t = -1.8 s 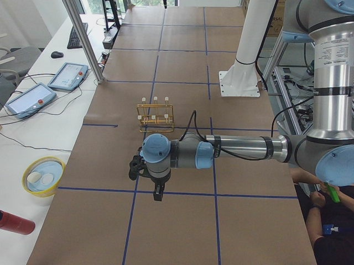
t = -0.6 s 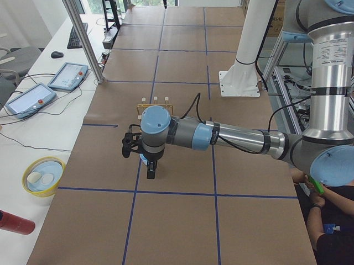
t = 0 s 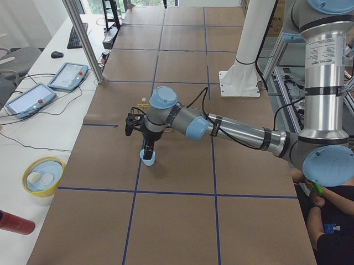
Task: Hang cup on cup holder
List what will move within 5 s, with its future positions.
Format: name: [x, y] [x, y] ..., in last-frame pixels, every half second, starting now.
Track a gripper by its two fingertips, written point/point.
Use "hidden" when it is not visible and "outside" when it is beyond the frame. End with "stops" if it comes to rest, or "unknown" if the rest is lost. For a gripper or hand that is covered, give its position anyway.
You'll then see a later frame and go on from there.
black two-finger gripper: [147, 159]/[148, 149] [152, 158]/[153, 147] [157, 157]/[157, 146] [161, 156]/[160, 145] [159, 158]/[156, 145] [157, 159]/[152, 145] [154, 161]/[148, 146] [151, 162]/[145, 147] [149, 164]/[144, 150] stops

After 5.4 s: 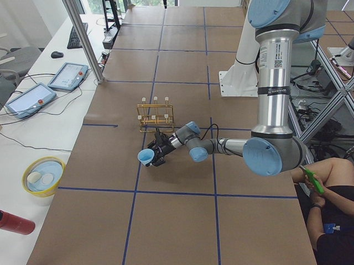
light blue cup: [146, 157] [148, 147] [150, 137] [153, 125] [156, 113] [160, 104] [164, 105] [167, 105] [170, 104] [169, 103] [166, 104]
black two-finger gripper: [147, 165]/[143, 152] [149, 156]/[146, 142] [150, 145]/[148, 131] [151, 129]/[151, 122] [151, 113]/[154, 112] [153, 102]/[157, 104] [158, 105]/[162, 103] [163, 108]/[167, 102] [166, 110]/[171, 101] [165, 108]/[170, 98] [162, 109]/[167, 99]

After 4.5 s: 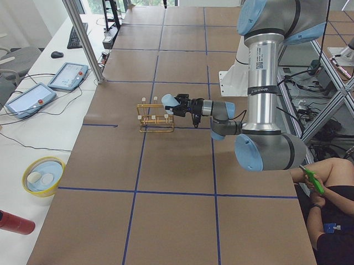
light blue cup: [170, 103] [166, 104] [163, 105] [161, 106] [161, 109] [163, 112] [164, 116] [165, 118] [165, 118] [165, 117] hidden
black two-finger gripper: [165, 108]/[170, 98] [162, 109]/[167, 99] [159, 110]/[164, 100] [157, 111]/[162, 102] [156, 112]/[161, 103] [156, 113]/[161, 102] [156, 113]/[160, 102] [155, 111]/[159, 101] [152, 106]/[158, 98] [148, 107]/[153, 100] [142, 121]/[143, 108]

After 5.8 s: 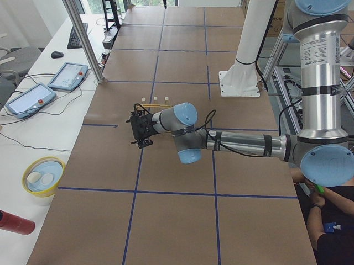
black two-finger gripper: [132, 144]/[127, 121] [136, 160]/[133, 141] [139, 176]/[140, 161] [143, 190]/[145, 178] [148, 194]/[151, 183] [152, 197]/[155, 187] [152, 199]/[155, 189] [149, 197]/[152, 187] stops

